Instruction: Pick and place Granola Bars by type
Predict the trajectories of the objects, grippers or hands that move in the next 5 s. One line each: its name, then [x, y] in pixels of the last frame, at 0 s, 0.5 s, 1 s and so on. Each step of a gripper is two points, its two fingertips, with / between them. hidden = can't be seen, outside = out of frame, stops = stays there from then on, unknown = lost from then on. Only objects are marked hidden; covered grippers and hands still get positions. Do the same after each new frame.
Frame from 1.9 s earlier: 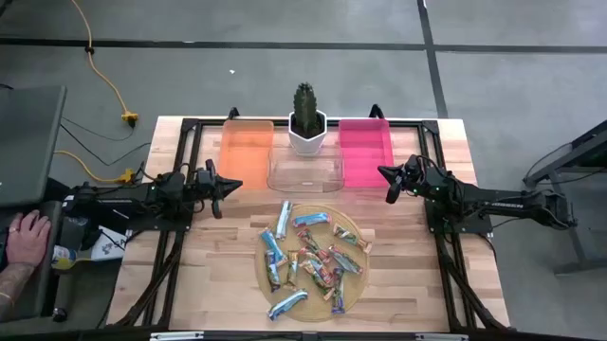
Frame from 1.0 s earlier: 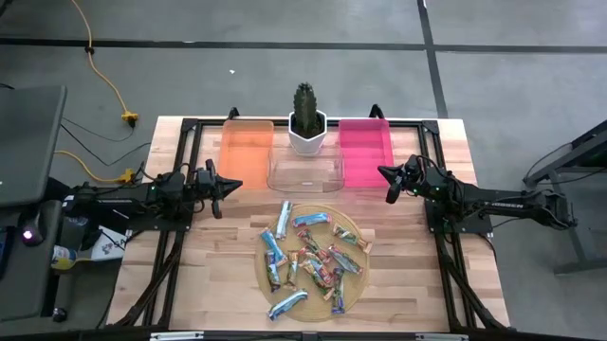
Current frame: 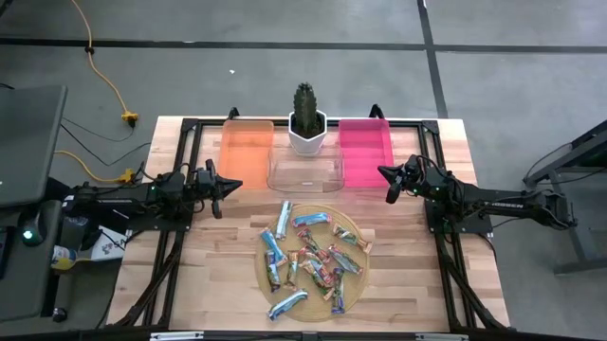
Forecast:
robot's right gripper: [377, 168]/[377, 168] [377, 168]/[377, 168] [377, 168]/[377, 168] [377, 168]/[377, 168] [376, 168]/[376, 168] [374, 169]/[374, 169] [393, 147]/[393, 147] [379, 161]/[379, 161] [365, 201]/[365, 201] [359, 227]/[359, 227] [356, 236]/[356, 236]

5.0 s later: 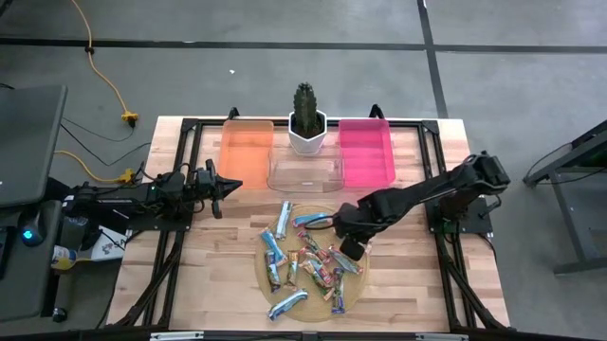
green and brown granola bar: [352, 238] [352, 238] [352, 238] [352, 238] [352, 238] [352, 238] hidden hidden hidden hidden [339, 243]
robot's right gripper: [356, 236]/[356, 236] [348, 235]/[353, 227] [353, 238]/[360, 225] [352, 250]/[357, 237] [352, 245]/[357, 232] [350, 243]/[356, 230] [346, 245]/[352, 232] [347, 247]/[353, 234] [349, 244]/[353, 237] [350, 245]/[353, 240] [345, 242]/[347, 237]

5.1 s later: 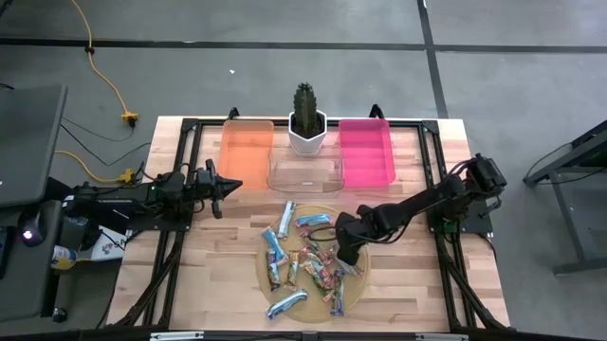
green and brown granola bar: [339, 243] [315, 229] [306, 202] [346, 157] [372, 140] [379, 120] [384, 94] hidden [353, 138] stops
robot's right gripper: [344, 241]/[346, 237] [313, 239]/[314, 234] [298, 212]/[299, 206] [341, 160]/[343, 152] [368, 151]/[370, 143] [382, 115]/[388, 109] [382, 88]/[389, 87] [369, 103]/[375, 102] [361, 131]/[366, 129] [366, 125]/[372, 123] [369, 167]/[373, 164]

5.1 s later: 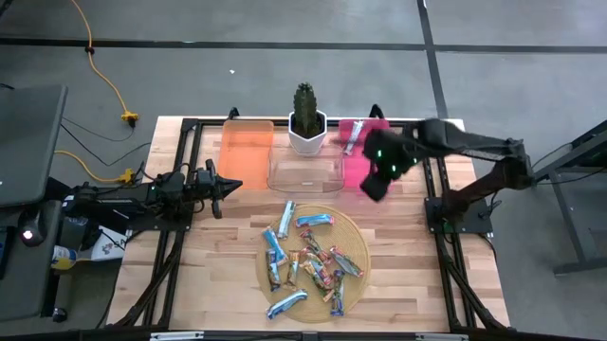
robot's right gripper: [368, 185]/[371, 181] [364, 233]/[366, 228] [336, 272]/[337, 264] [317, 255]/[317, 245] [291, 266]/[294, 255] [300, 273]/[307, 267] [309, 280]/[316, 274] [334, 264]/[341, 258] [338, 260]/[347, 250] [340, 266]/[349, 257] [342, 265]/[347, 260]

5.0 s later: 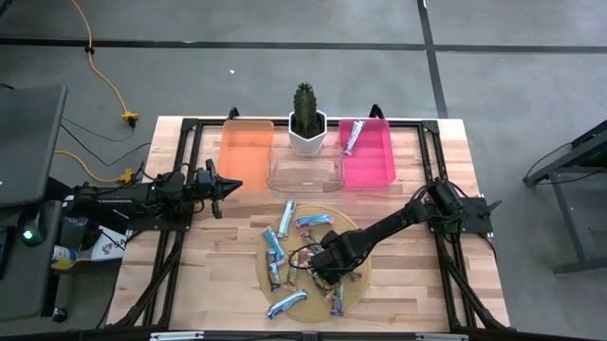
green and red granola bar: [344, 265] [345, 264] [344, 262] [340, 253] [338, 218] [321, 202] [308, 171] [299, 149] [303, 157] [307, 166] [308, 175]
robot's right gripper: [342, 265]/[347, 260] [343, 259]/[347, 256] [342, 257]/[345, 255] [337, 246]/[340, 244] [332, 220]/[334, 218] [317, 205]/[318, 202] [297, 169]/[298, 167] [295, 138]/[296, 136] [295, 147]/[296, 145] [309, 170]/[310, 168] [314, 180]/[314, 177]

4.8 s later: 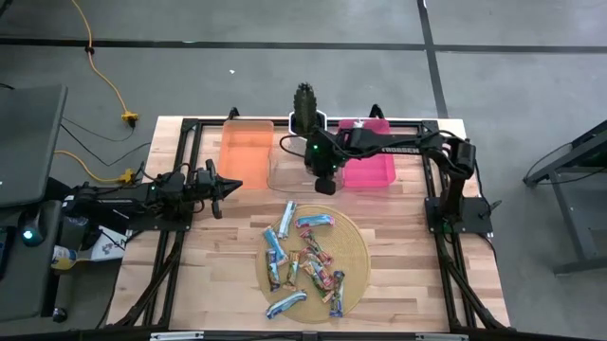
green and red granola bar: [309, 171] [307, 181] [305, 187] [305, 188] [305, 188] [305, 188] [305, 188] [306, 188] [307, 191] stops
robot's right gripper: [313, 176]/[314, 173] [313, 181]/[313, 175] [295, 173]/[296, 163] [300, 201]/[300, 189] [321, 218]/[321, 205] [318, 229]/[317, 217] [313, 228]/[313, 217] [311, 225]/[311, 215] [314, 225]/[315, 215] stops

